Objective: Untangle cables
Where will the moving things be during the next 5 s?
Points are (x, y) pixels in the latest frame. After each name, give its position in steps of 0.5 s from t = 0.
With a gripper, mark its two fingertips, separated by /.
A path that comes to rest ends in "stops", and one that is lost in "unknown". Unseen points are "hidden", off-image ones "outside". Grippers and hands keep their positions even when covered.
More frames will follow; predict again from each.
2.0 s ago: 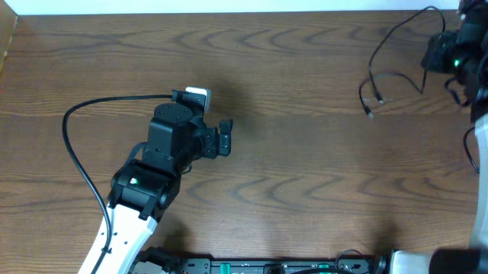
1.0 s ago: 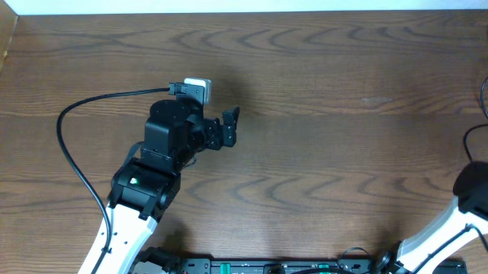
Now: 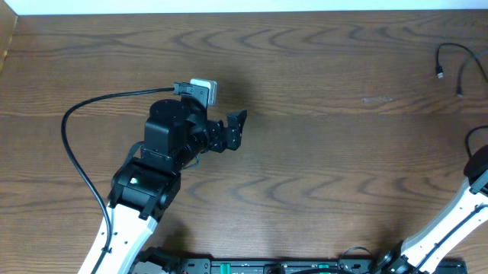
robot's left gripper: (207, 103)/(245, 113) (208, 103)/(246, 113) (208, 104)/(246, 113) (212, 105)/(249, 115) (215, 106)/(251, 116) (216, 108)/(252, 118) (216, 110)/(252, 120) stops
robot's right gripper: outside outside outside outside (486, 52)/outside outside (478, 30)/outside (486, 31)/outside (460, 37)/(486, 61) (435, 37)/(452, 60) (444, 34)/(468, 54)

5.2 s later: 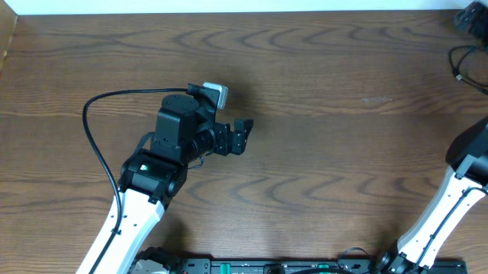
robot's left gripper: (217, 112)/(252, 123) (218, 113)/(253, 124) (218, 111)/(253, 122) (217, 108)/(253, 120) (194, 114)/(234, 125) (185, 119)/(226, 128) (164, 133)/(208, 139) (160, 130)/(205, 134) (155, 129)/(200, 133) (150, 133)/(196, 138) (155, 133)/(200, 139)
robot's right gripper: (463, 14)/outside (485, 33)/outside outside outside outside outside outside (467, 97)/outside (414, 79)/(461, 90) (386, 109)/(429, 119) (391, 118)/(438, 126)

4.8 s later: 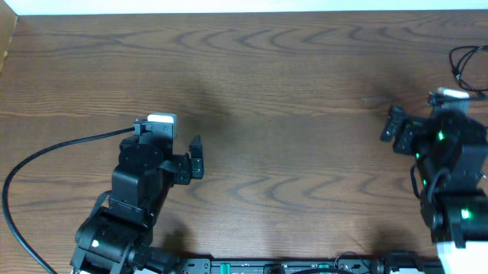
robot's left gripper: (153, 132)/(199, 137) (148, 137)/(195, 144) (149, 142)/(195, 148) (149, 147)/(195, 154) (149, 156)/(194, 163) stops
robot's right gripper: (392, 108)/(440, 117) (389, 118)/(436, 126) (389, 120)/(435, 128) (388, 121)/(435, 128) (386, 131)/(432, 138) (380, 160)/(426, 167) (380, 165)/(425, 172) (380, 156)/(425, 163) (385, 139)/(432, 145) (384, 142)/(433, 144) (381, 152)/(428, 154)

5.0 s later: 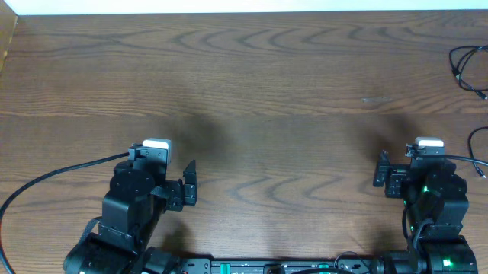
robot's left gripper: (149, 156)/(194, 163) (149, 156)/(194, 163) (148, 163)/(193, 170) (129, 174)/(173, 172) (129, 179)/(172, 176) (129, 182)/(171, 177) (129, 174)/(170, 169) (132, 159)/(172, 154) stops
robot's right gripper: (381, 152)/(428, 154) (375, 176)/(420, 176) (373, 197)/(417, 197) stops

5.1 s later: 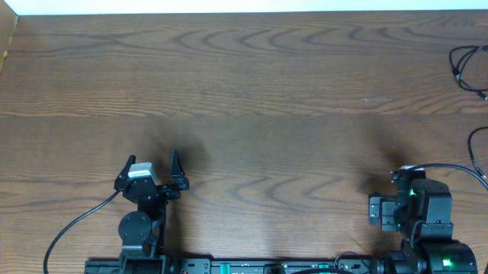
robot's right gripper: (373, 197)/(417, 197) (373, 197)/(417, 197) (373, 197)/(417, 197) (373, 197)/(417, 197) (373, 197)/(417, 197) (373, 197)/(417, 197) (374, 180)/(419, 180) (380, 159)/(428, 158) (370, 157)/(416, 153) (365, 156)/(410, 151) (355, 156)/(398, 148)

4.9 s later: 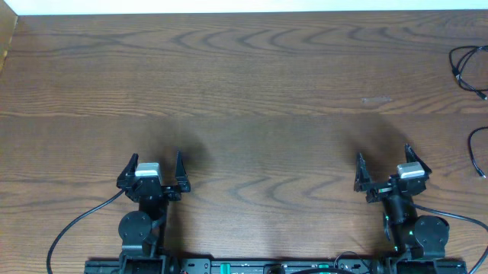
robot's right gripper: (358, 154)/(401, 147) (354, 157)/(396, 150) (358, 156)/(401, 150) (369, 152)/(413, 153) stops

